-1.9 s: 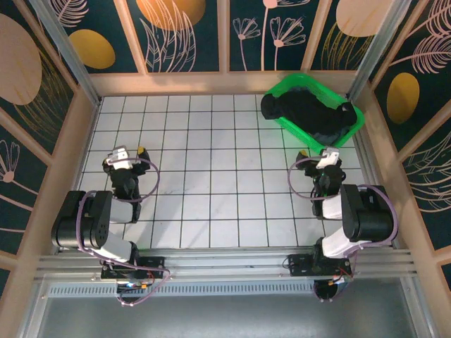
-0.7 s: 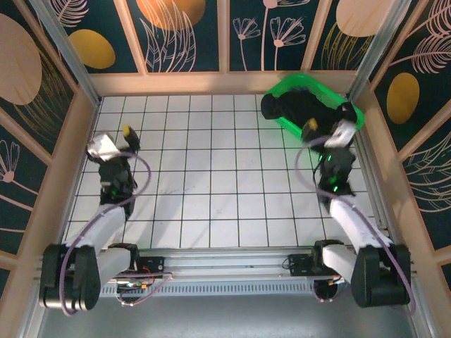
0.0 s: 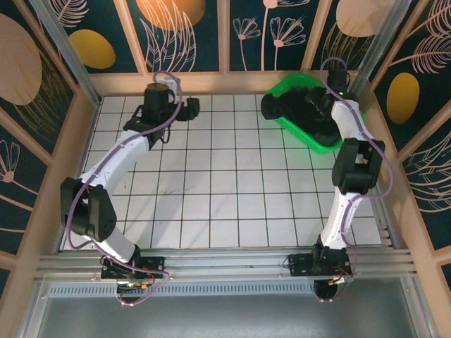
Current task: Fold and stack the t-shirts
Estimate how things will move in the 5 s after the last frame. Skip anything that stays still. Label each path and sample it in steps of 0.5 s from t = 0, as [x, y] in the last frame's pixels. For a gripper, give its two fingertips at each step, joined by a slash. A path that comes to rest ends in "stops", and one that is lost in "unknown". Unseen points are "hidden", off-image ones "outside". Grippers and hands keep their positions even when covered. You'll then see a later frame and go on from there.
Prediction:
black t-shirt: [309, 113] [309, 113] [309, 113] [309, 108] [300, 82] [227, 116] [218, 146] [264, 158] [206, 126] [205, 131] [230, 153]
robot's left gripper: [171, 101]/[193, 101] [196, 113]/[215, 116] [199, 114]/[215, 117] [203, 115]/[212, 117] [196, 111]/[204, 112] [157, 106]/[168, 105] [142, 125]/[161, 124] [181, 127]/[201, 129] [154, 128]/[174, 125] [123, 125]/[140, 109] [155, 129]/[168, 119]
robot's right gripper: [311, 98]/[324, 110] [291, 106]/[304, 117] [288, 107]/[302, 118] [299, 108]/[299, 108] [313, 33]/[313, 33] [227, 38]/[227, 38] [214, 105]/[214, 105] [261, 96]/[261, 96] [190, 65]/[190, 65] [241, 82]/[241, 82] [276, 146]/[287, 154]

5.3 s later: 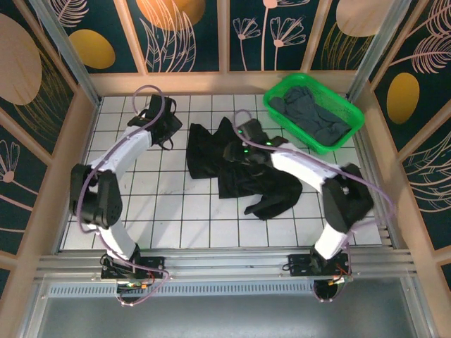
black t-shirt: [245, 168] [245, 168] [245, 168] [245, 168] [245, 165] [247, 163] [268, 148] [276, 143] [276, 143] [269, 148] [255, 158]
robot's left gripper: [164, 134]/[174, 124] [174, 137]/[182, 127] [181, 140]/[190, 130] [188, 142]/[197, 132] [193, 141]/[203, 129] [200, 137]/[211, 124] [199, 139]/[211, 125] [228, 119]/[238, 106] [243, 131]/[252, 121] [244, 131]/[244, 131] [206, 182]/[206, 182]
robot's right gripper: [230, 154]/[245, 158] [220, 162]/[233, 164] [216, 169]/[230, 167] [227, 154]/[227, 154] [255, 125]/[256, 125] [281, 109]/[281, 109] [306, 79]/[306, 79] [303, 78]/[303, 78] [303, 83]/[303, 83] [303, 86]/[303, 86] [307, 89]/[307, 89]

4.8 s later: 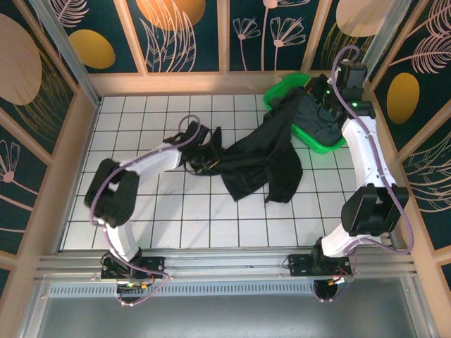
black t-shirt: [259, 156] [248, 161] [209, 133] [201, 144] [202, 151] [204, 155] [212, 161] [216, 170] [217, 167] stops
robot's left gripper: [215, 162]/[215, 162] [195, 167]/[195, 167] [150, 129]/[150, 129] [173, 188]/[173, 188] [149, 167]/[160, 156] [154, 164]/[165, 154] [170, 161]/[178, 155] [192, 184]/[196, 183] [205, 189]/[207, 187] [207, 164]/[213, 160] [176, 169]/[184, 162]
robot's right gripper: [308, 85]/[308, 85] [305, 86]/[305, 86] [274, 51]/[274, 51] [262, 78]/[262, 78] [270, 104]/[270, 104] [287, 130]/[287, 130] [305, 164]/[313, 170] [236, 160]/[244, 163] [208, 140]/[213, 142] [225, 128]/[233, 131] [236, 144]/[244, 147]

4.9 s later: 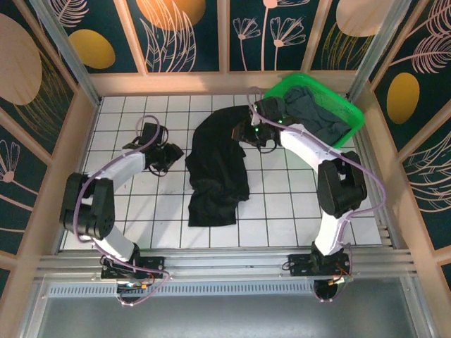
black t-shirt: [219, 164] [219, 164] [219, 164] [219, 164] [206, 144] [201, 147] [199, 147] [203, 143] [209, 137] [207, 152] [206, 155]
robot's left gripper: [172, 163]/[180, 156] [188, 181]/[195, 175] [189, 189]/[197, 181] [193, 171]/[193, 171] [165, 110]/[165, 110] [153, 102]/[153, 102] [154, 100]/[154, 100] [157, 100]/[157, 100] [157, 104]/[157, 104] [148, 145]/[148, 145] [145, 147]/[145, 147]
robot's right gripper: [235, 136]/[244, 139] [239, 147]/[247, 150] [240, 150]/[249, 154] [244, 154]/[252, 158] [249, 161]/[256, 165] [225, 183]/[234, 185] [217, 198]/[226, 199] [231, 186]/[231, 186] [243, 155]/[243, 155] [219, 189]/[225, 188] [237, 199]/[251, 198]

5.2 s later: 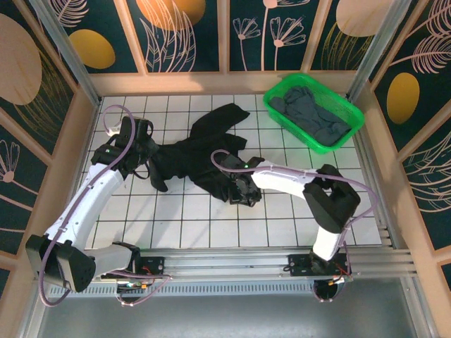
black t-shirt: [206, 155] [206, 155] [204, 147] [190, 130] [188, 124] [188, 113] [170, 88] [188, 150] [189, 151] [193, 154] [199, 158]
robot's left gripper: [145, 147]/[145, 147] [145, 147]/[145, 147] [146, 133]/[146, 133] [105, 82]/[105, 82] [92, 48]/[92, 48] [102, 27]/[102, 27] [70, 91]/[70, 90] [124, 167]/[133, 155] [148, 166]/[153, 159] [144, 176]/[150, 169] [137, 165]/[147, 159]
robot's right gripper: [237, 200]/[250, 199] [242, 202]/[253, 201] [259, 159]/[259, 159] [295, 80]/[296, 80] [298, 52]/[298, 52] [281, 29]/[281, 29] [293, 82]/[293, 82] [274, 146]/[285, 153] [256, 139]/[263, 142] [267, 156]/[272, 158] [272, 171]/[277, 174]

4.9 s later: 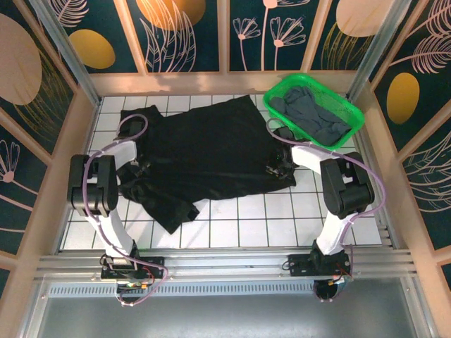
green plastic basket: [314, 113] [314, 113] [314, 113] [314, 113] [314, 113] [320, 111] [326, 110] stops
grey t-shirt: [311, 115] [311, 115] [311, 115] [311, 115] [311, 115] [318, 114] [324, 113] stops
robot's left gripper: [140, 171]/[148, 165] [129, 156]/[141, 150] [146, 212]/[156, 203] [149, 214]/[149, 214] [141, 216]/[141, 216] [135, 222]/[143, 212] [130, 196]/[138, 185] [122, 199]/[128, 190] [129, 206]/[135, 198] [132, 208]/[135, 205] [130, 211]/[133, 207]
robot's right gripper: [272, 172]/[278, 175] [267, 165]/[276, 169] [269, 160]/[279, 164] [275, 166]/[284, 170] [282, 175]/[287, 177] [283, 166]/[288, 168] [285, 128]/[290, 131] [275, 136]/[281, 138] [266, 153]/[272, 156] [266, 154]/[272, 157] [269, 161]/[270, 162]

